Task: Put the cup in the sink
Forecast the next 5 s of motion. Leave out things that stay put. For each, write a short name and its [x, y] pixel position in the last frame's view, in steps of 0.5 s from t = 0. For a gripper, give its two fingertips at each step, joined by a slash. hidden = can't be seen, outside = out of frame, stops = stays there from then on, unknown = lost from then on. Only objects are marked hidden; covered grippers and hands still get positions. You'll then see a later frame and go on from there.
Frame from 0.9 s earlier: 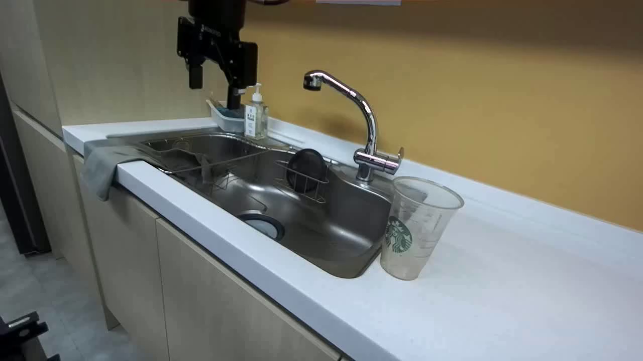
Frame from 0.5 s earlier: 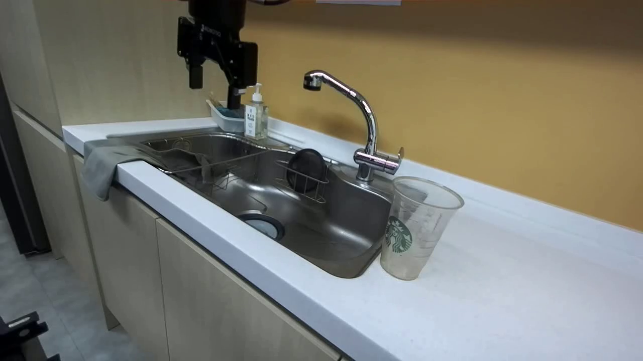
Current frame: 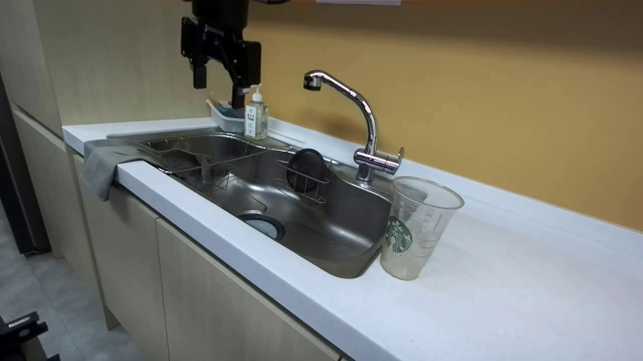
clear plastic Starbucks cup: [416, 228] [416, 228] [416, 228] [416, 228] [416, 228] [416, 228] [417, 228] [418, 228] [416, 224] [394, 200] [356, 183]
gripper: [237, 107]/[202, 89] [319, 95]/[276, 87] [365, 80]/[311, 77] [395, 97]/[332, 93] [438, 138]/[365, 130] [438, 168]/[372, 162] [429, 189]/[369, 179] [414, 195]/[372, 185] [406, 195]/[393, 192] [387, 170]/[384, 170] [342, 150]/[340, 150]

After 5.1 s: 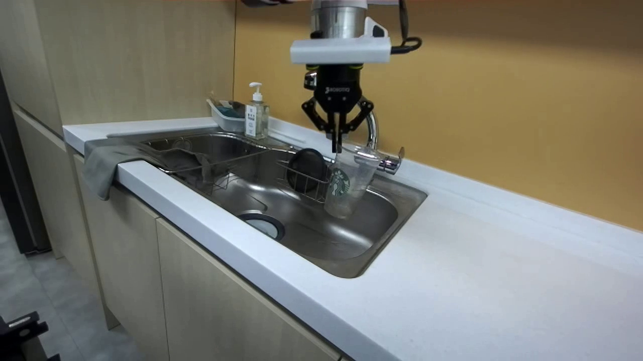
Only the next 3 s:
clear plastic Starbucks cup: [351, 182] [326, 198] [326, 205] [340, 213] [340, 224] stops
gripper: [338, 152]/[336, 152] [316, 174]/[314, 174] [316, 181]/[314, 181] [329, 192]/[327, 192] [329, 205]/[327, 205] [325, 212]/[324, 212] [331, 211]/[322, 211]

